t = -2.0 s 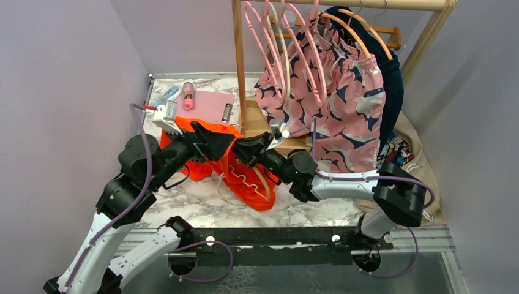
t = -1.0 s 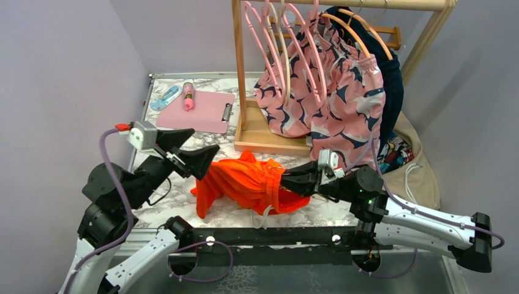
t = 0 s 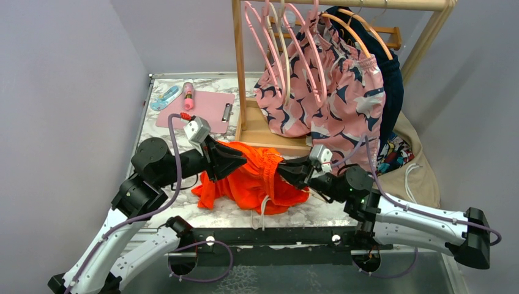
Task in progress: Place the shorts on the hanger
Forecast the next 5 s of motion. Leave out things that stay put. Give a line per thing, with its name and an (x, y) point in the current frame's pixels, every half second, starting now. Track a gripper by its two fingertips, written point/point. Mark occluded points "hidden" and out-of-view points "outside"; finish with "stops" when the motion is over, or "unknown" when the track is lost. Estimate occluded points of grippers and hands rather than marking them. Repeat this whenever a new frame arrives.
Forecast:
orange shorts: (250, 179) (250, 175) (249, 174) (249, 174) (249, 173) (251, 169) (251, 164) (239, 161) (243, 156) (248, 160) (251, 164)
yellow hanger with metal hook: (269, 171) (264, 164) (263, 163) (263, 163) (263, 163) (264, 159) (262, 155) (249, 152) (252, 150) (256, 154) (260, 157)
robot's left gripper: (244, 152)/(247, 158) (239, 153)/(247, 159) (229, 152)/(242, 157) (234, 153)/(243, 155) (236, 153)/(236, 153) (231, 154)/(231, 154) (238, 159)/(238, 159) (239, 151)/(243, 154) (205, 143)/(217, 162) (222, 137)/(236, 146) (233, 143)/(233, 143)
robot's right gripper: (271, 162)/(272, 161) (266, 155)/(267, 154) (265, 155)/(265, 154) (264, 156)/(264, 155) (263, 155)/(264, 154) (270, 147)/(271, 146) (268, 144)/(269, 143) (254, 141)/(254, 140) (265, 141)/(266, 140) (271, 148)/(272, 147) (268, 152)/(269, 151)

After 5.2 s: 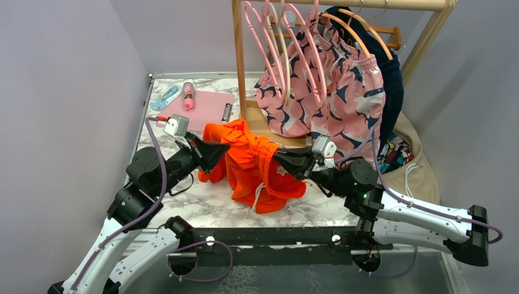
orange shorts: (251, 165) (255, 162) (252, 162) (249, 160) (249, 156) (245, 158) (239, 178) (248, 182) (250, 188) (250, 187) (246, 186)
yellow hanger with metal hook: (261, 158) (264, 154) (261, 153) (260, 151) (260, 148) (257, 149) (257, 167) (264, 174) (266, 178) (264, 177) (258, 177)
robot's left gripper: (229, 144)/(229, 144) (229, 153)/(229, 153) (239, 162)/(239, 162) (232, 160)/(232, 160) (223, 149)/(235, 162) (191, 119)/(205, 140) (241, 122)/(248, 141) (245, 144)/(251, 168) (256, 163)/(257, 172) (255, 169)/(256, 174) (262, 161)/(262, 163)
robot's right gripper: (271, 149)/(272, 147) (277, 142)/(278, 141) (270, 144)/(271, 143) (274, 140)/(275, 139) (278, 137)/(279, 136) (276, 147)/(276, 145) (269, 162)/(270, 161) (281, 170)/(281, 168) (277, 175)/(277, 173) (270, 175)/(271, 174) (262, 172)/(262, 170)

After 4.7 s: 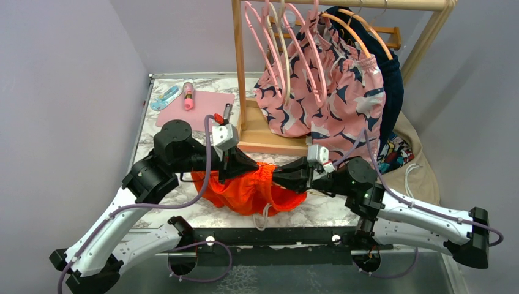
orange shorts: (247, 188) (244, 186) (242, 184) (244, 187) (246, 189) (245, 192) (240, 191) (233, 186) (229, 181) (218, 171) (222, 179)
yellow hanger with metal hook: (259, 177) (257, 177) (255, 176) (256, 177) (256, 178) (255, 179) (250, 175) (235, 168) (229, 162) (219, 144) (224, 151)
robot's left gripper: (259, 166)/(259, 167) (256, 153)/(260, 173) (246, 148)/(251, 174) (251, 154)/(255, 179) (258, 166)/(259, 177) (258, 174)/(258, 178) (248, 170)/(249, 174) (222, 157)/(224, 161) (211, 131)/(214, 135) (204, 143)/(207, 147) (226, 161)/(229, 164)
robot's right gripper: (264, 174)/(264, 172) (262, 171)/(262, 169) (262, 170)/(262, 168) (262, 170)/(262, 168) (261, 172)/(261, 170) (261, 177)/(262, 172) (271, 176)/(272, 166) (278, 162)/(286, 143) (287, 140)/(308, 128) (283, 155)/(302, 141) (288, 152)/(308, 144)

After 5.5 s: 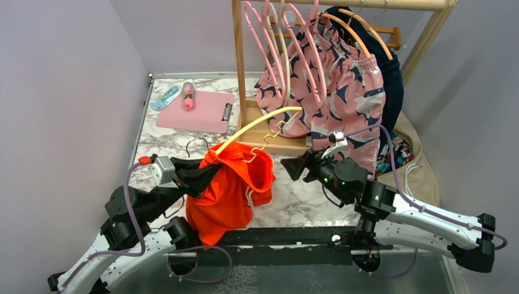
orange shorts: (225, 187) (225, 187) (225, 187) (225, 187) (226, 188) (229, 187) (232, 187) (233, 188) (237, 188) (242, 191) (247, 194)
yellow hanger with metal hook: (229, 158) (228, 158) (228, 158) (228, 159) (228, 164) (229, 169) (230, 172) (232, 173) (233, 175) (240, 178) (248, 178)
robot's left gripper: (219, 158)/(221, 161) (218, 158)/(221, 161) (219, 158)/(221, 161) (218, 158)/(220, 161) (218, 160)/(220, 164) (217, 169)/(219, 173) (218, 170)/(220, 174) (219, 170)/(221, 174) (222, 171)/(224, 174) (232, 175)/(234, 178) (244, 175)/(246, 178)
robot's right gripper: (283, 159)/(297, 157) (270, 165)/(281, 163) (265, 161)/(276, 160) (267, 160)/(269, 160) (287, 149)/(287, 149) (299, 141)/(299, 141) (304, 141)/(304, 141) (308, 138)/(308, 138) (310, 140)/(310, 140) (308, 144)/(308, 144) (294, 153)/(294, 153)

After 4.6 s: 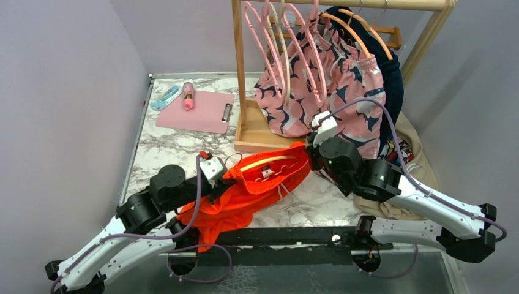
orange shorts: (242, 192) (248, 194) (249, 192) (246, 183) (256, 179) (255, 179) (254, 179) stops
yellow hanger with metal hook: (242, 179) (249, 177) (249, 175) (248, 166) (259, 171) (256, 171) (254, 171) (252, 172) stops
robot's left gripper: (234, 176)/(236, 179) (246, 175)/(248, 178) (246, 175)/(248, 178) (240, 146)/(242, 149) (252, 170)/(253, 173) (246, 169)/(248, 172) (244, 169)/(246, 172) (245, 171)/(247, 173) (241, 169)/(243, 172) (243, 172)/(245, 174) (244, 172)/(246, 175)
robot's right gripper: (306, 146)/(306, 146) (293, 155)/(293, 155) (284, 159)/(284, 159) (273, 128)/(273, 128) (266, 156)/(266, 156) (262, 149)/(262, 149) (272, 131)/(272, 131) (254, 161)/(257, 156) (266, 158)/(276, 145) (265, 151)/(275, 144) (261, 159)/(271, 149)

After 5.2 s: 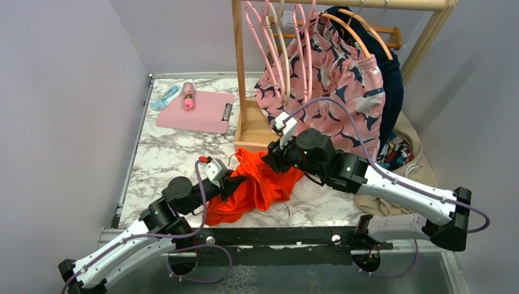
orange shorts: (255, 184) (255, 184) (260, 186) (260, 184) (258, 178) (254, 173) (254, 174) (254, 173) (252, 176) (254, 183) (260, 192)
yellow hanger with metal hook: (253, 176) (254, 177) (259, 180) (257, 179) (252, 173) (248, 169) (248, 169) (248, 169) (249, 170) (254, 176) (261, 184)
robot's left gripper: (244, 173)/(246, 175) (246, 175)/(248, 178) (254, 180)/(256, 183) (252, 179)/(253, 182) (241, 171)/(243, 173) (238, 168)/(240, 170) (238, 168)/(240, 170) (238, 168)/(240, 170) (238, 168)/(240, 170) (242, 172)/(244, 175) (259, 188)/(260, 191)
robot's right gripper: (261, 158)/(267, 152) (268, 150)/(268, 150) (271, 138)/(271, 138) (259, 147)/(271, 136) (290, 145)/(304, 135) (281, 157)/(294, 148) (265, 159)/(272, 152) (261, 155)/(261, 155) (257, 166)/(257, 166) (270, 173)/(276, 156) (267, 182)/(272, 160)

